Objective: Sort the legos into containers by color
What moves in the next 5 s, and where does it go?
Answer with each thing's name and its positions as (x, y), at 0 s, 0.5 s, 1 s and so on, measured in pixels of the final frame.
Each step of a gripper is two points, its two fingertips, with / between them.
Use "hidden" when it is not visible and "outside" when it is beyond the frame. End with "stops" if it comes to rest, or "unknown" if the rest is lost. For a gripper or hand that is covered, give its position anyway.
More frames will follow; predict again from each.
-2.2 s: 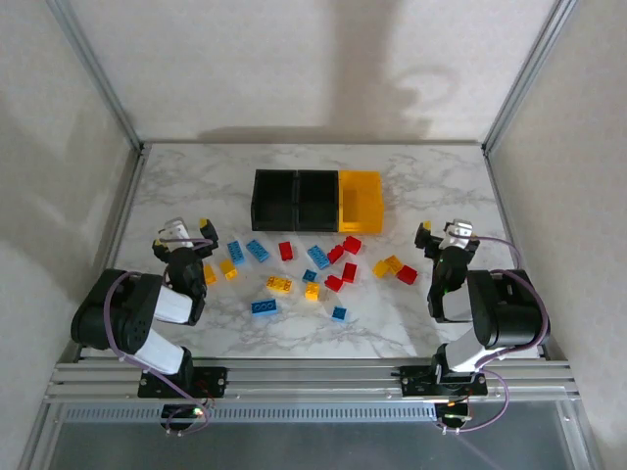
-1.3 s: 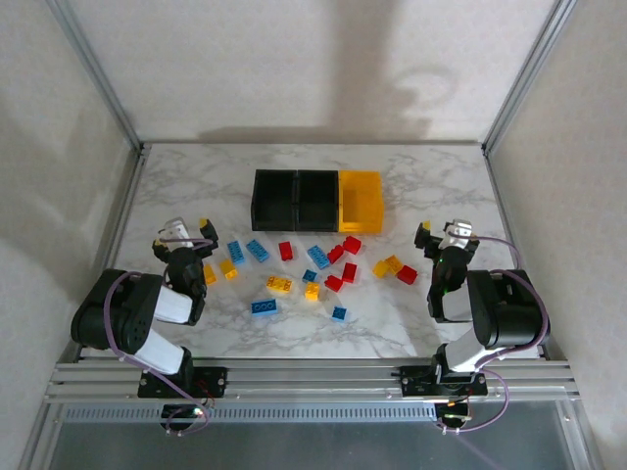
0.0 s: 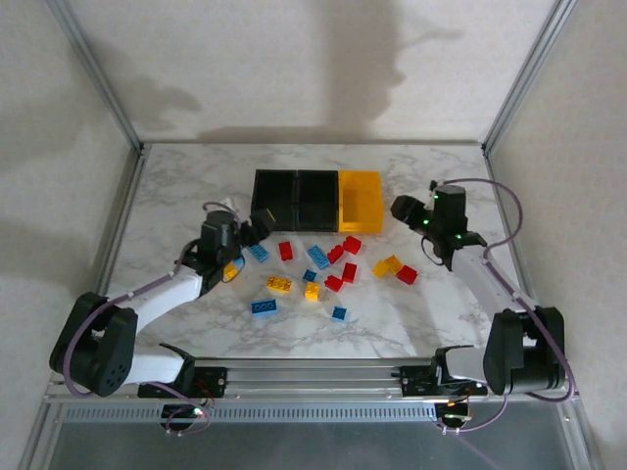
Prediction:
red lego brick: (349, 272) (349, 272) (349, 270) (349, 267) (352, 246) (360, 203) (358, 207) (353, 207) (348, 208) stops
robot's left gripper: (244, 225)/(267, 216) (269, 251)/(291, 245) (262, 256)/(284, 249) (256, 256)/(279, 248) (254, 254)/(277, 245) (254, 251)/(277, 242) (252, 251)/(276, 242) (252, 251)/(276, 242) (252, 250)/(276, 240) (256, 250)/(278, 241) (248, 260)/(269, 250)
robot's right gripper: (397, 205)/(414, 214) (349, 246)/(368, 250) (339, 264)/(357, 267) (344, 264)/(354, 265) (350, 219)/(359, 220) (356, 194)/(365, 195) (354, 199)/(363, 200) (351, 198)/(366, 200) (358, 188)/(378, 191) (358, 204)/(378, 206) (349, 230)/(368, 231)

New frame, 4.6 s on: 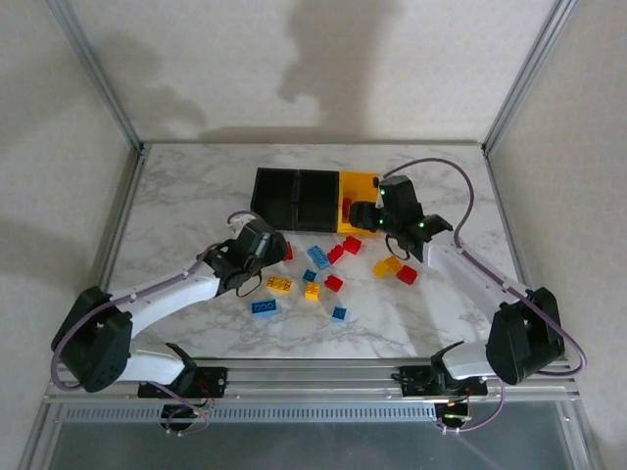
robot's left gripper: (256, 250)/(278, 242) (251, 258)/(270, 249) (255, 254)/(271, 246) (255, 252)/(266, 246) (255, 246)/(264, 242) (278, 216)/(287, 213) (312, 207)/(321, 205) (317, 206)/(326, 205) (314, 211)/(325, 210) (311, 210)/(327, 209) (311, 198)/(329, 196)
robot's right gripper: (354, 212)/(374, 213) (350, 234)/(368, 235) (351, 237)/(369, 239) (350, 238)/(368, 240) (350, 236)/(368, 238) (348, 237)/(367, 239) (354, 241)/(372, 243) (357, 242)/(376, 245) stops

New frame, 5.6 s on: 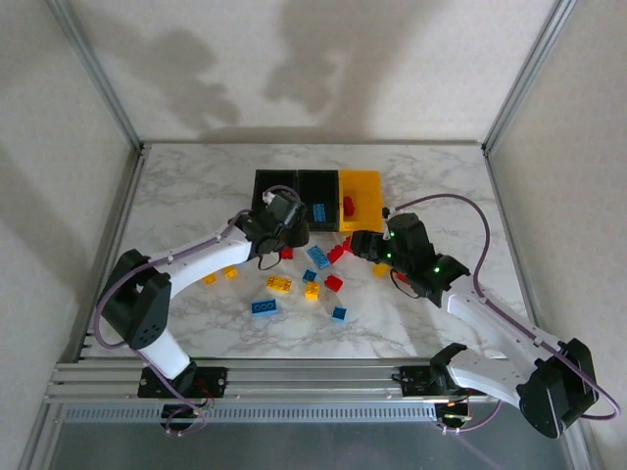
long yellow lego brick: (278, 284) (278, 284) (278, 284) hidden hidden hidden hidden hidden hidden (273, 210) (273, 210)
robot's left gripper: (281, 233)/(301, 231) (265, 258)/(293, 259) (264, 278)/(294, 282) (267, 284)/(291, 288) (267, 274)/(288, 277) (267, 203)/(289, 208) (265, 193)/(284, 205) (267, 195)/(284, 209) (263, 194)/(282, 210) (260, 189)/(281, 204) (238, 195)/(270, 201)
robot's right gripper: (355, 238)/(375, 240) (350, 240)/(371, 243) (350, 242)/(371, 244) (350, 243)/(371, 245) (350, 243)/(370, 245) (345, 243)/(366, 245) (345, 243)/(366, 245) (345, 245)/(365, 247) (343, 245)/(364, 247) (343, 243)/(364, 245) (352, 232)/(374, 235)

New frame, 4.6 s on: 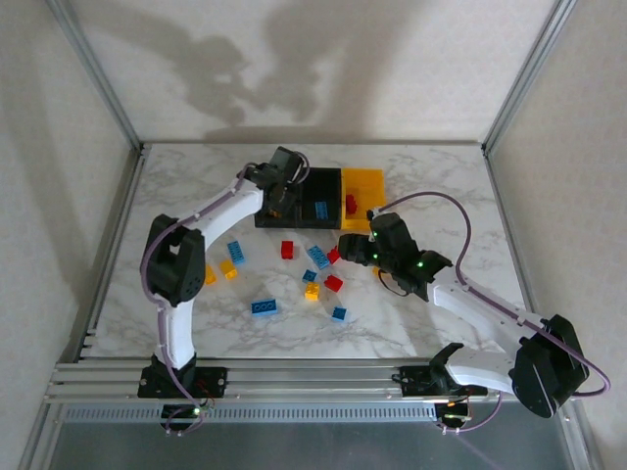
robot's left gripper: (259, 186)/(281, 201) (236, 201)/(268, 205) (237, 253)/(265, 248) (260, 263)/(285, 259) (282, 262)/(306, 261) (297, 267)/(321, 271) (300, 266)/(326, 271) (275, 254)/(303, 255) stops
robot's right gripper: (343, 242)/(364, 244) (352, 232)/(375, 235) (346, 236)/(366, 238) (345, 250)/(369, 253) (376, 240)/(399, 248) (396, 246)/(419, 257) (391, 254)/(413, 265) (352, 238)/(374, 245) (339, 236)/(360, 243) (347, 240)/(359, 245) (352, 203)/(364, 209)

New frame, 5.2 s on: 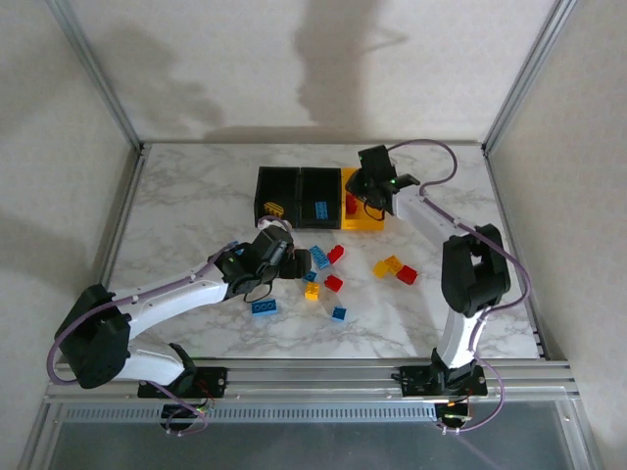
long blue lego brick: (318, 257) (318, 257) (318, 257) (318, 257) (318, 257) (318, 257) (318, 257) (318, 257) (318, 257) (317, 236) (317, 203)
robot's left gripper: (278, 257)/(305, 257) (277, 256)/(304, 257) (276, 257)/(303, 257) (272, 255)/(299, 253) (272, 250)/(298, 247) (263, 261)/(288, 256) (247, 269)/(272, 261) (245, 271)/(271, 264) (245, 272)/(270, 265) (245, 272)/(270, 265) (252, 262)/(277, 255)
robot's right gripper: (355, 185)/(366, 193) (356, 189)/(365, 198) (354, 186)/(367, 200) (348, 179)/(364, 191) (357, 218)/(378, 226) (324, 238)/(344, 239) (307, 245)/(326, 239) (306, 253)/(322, 247) (307, 253)/(317, 249) (308, 249)/(316, 245) (310, 190)/(319, 189)

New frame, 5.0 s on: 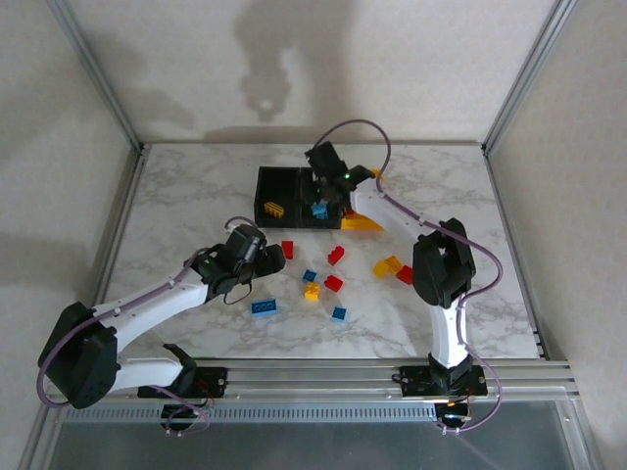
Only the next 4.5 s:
robot's left gripper: (252, 262)/(277, 255) (253, 262)/(278, 256) (253, 263)/(278, 257) (253, 263)/(278, 257) (251, 261)/(276, 254) (240, 247)/(265, 239) (235, 247)/(259, 238) (236, 259)/(260, 251) stops
robot's right gripper: (309, 193)/(318, 192) (313, 180)/(322, 182) (311, 187)/(320, 189) (308, 188)/(320, 191) (304, 187)/(318, 189) (315, 223)/(330, 223) (307, 245)/(323, 243) (311, 269)/(328, 267) (298, 272)/(318, 271) (293, 275)/(312, 274)

